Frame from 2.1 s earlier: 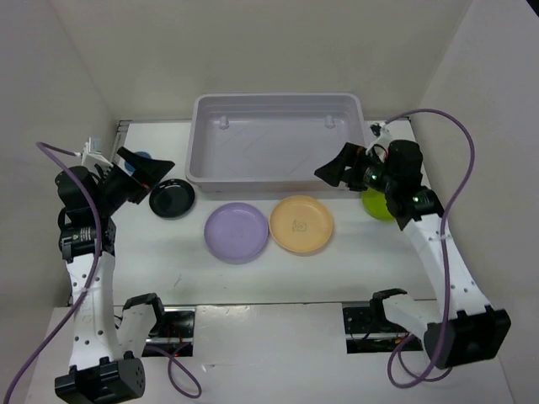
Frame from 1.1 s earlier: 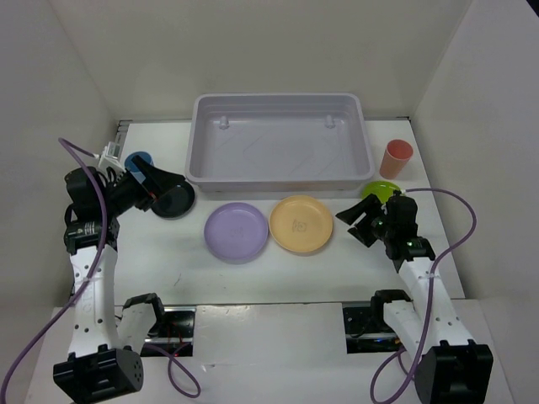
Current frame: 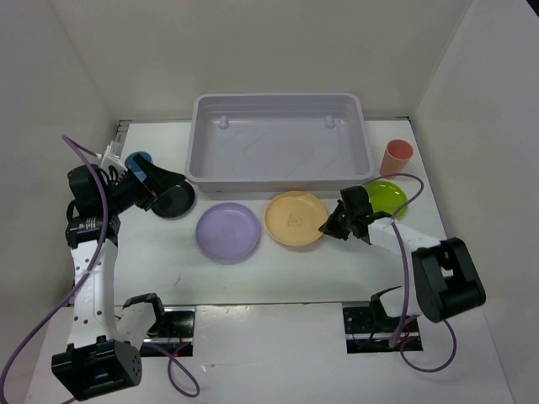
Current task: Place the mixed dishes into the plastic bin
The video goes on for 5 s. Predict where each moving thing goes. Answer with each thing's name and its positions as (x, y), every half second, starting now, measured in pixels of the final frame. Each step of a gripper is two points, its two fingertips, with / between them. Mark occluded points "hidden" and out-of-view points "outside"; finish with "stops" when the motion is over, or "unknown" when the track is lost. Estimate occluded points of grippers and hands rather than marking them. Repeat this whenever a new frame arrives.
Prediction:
orange plate: (296, 218) (285, 189) (275, 156) (294, 135) (301, 137) stops
purple plate: (227, 231) (227, 231) (227, 231) (227, 231) (227, 231) (227, 231) (227, 231) (229, 231) (233, 229) (240, 236) (258, 233)
robot's left gripper: (171, 189)/(183, 176) (171, 189)/(183, 176) (172, 193)/(184, 180) (172, 195)/(184, 181) (173, 196)/(184, 182) (170, 194)/(183, 184) (194, 242)/(217, 234) (203, 249)/(226, 242) (203, 252)/(224, 245) (214, 249)/(215, 248) (220, 253)/(220, 253)
robot's right gripper: (321, 229)/(321, 229) (297, 206)/(297, 206) (303, 162)/(303, 162) (320, 144)/(320, 144) (320, 133)/(332, 143) (306, 100)/(327, 115) (304, 120)/(327, 130) stops

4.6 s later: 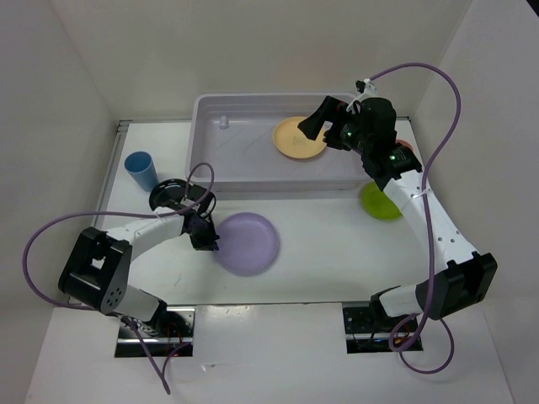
purple plate: (246, 243) (262, 231) (282, 206) (301, 144) (295, 121) (293, 129) (297, 132) (300, 135) stops
robot's left gripper: (215, 248)/(215, 248) (222, 251)/(222, 251) (248, 210)/(248, 210) (273, 157)/(273, 157) (269, 125)/(269, 125) (269, 140)/(269, 140) (270, 143)/(275, 138) (267, 145)/(278, 135) (228, 67)/(247, 58) (193, 84)/(219, 77) (160, 82)/(188, 74)
robot's right gripper: (301, 124)/(324, 132) (305, 123)/(329, 131) (320, 117)/(344, 127) (352, 108)/(377, 115) (348, 115)/(372, 126) (346, 116)/(369, 128) (345, 116)/(368, 128) (354, 116)/(377, 131) (394, 138)/(410, 158) (405, 144)/(417, 162) (404, 155)/(410, 164)

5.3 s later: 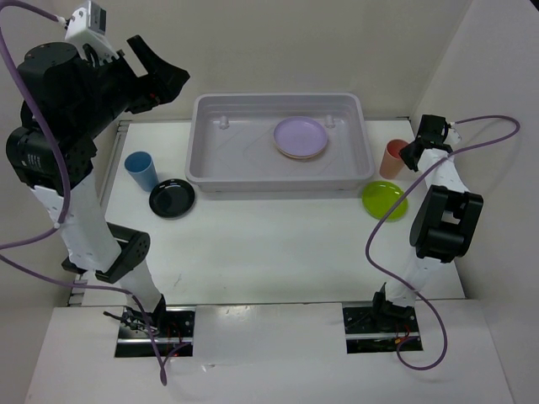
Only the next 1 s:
salmon pink cup: (395, 158) (391, 157) (396, 127)
robot's right gripper: (405, 159)/(408, 162) (407, 162)/(407, 162) (413, 131)/(413, 131)

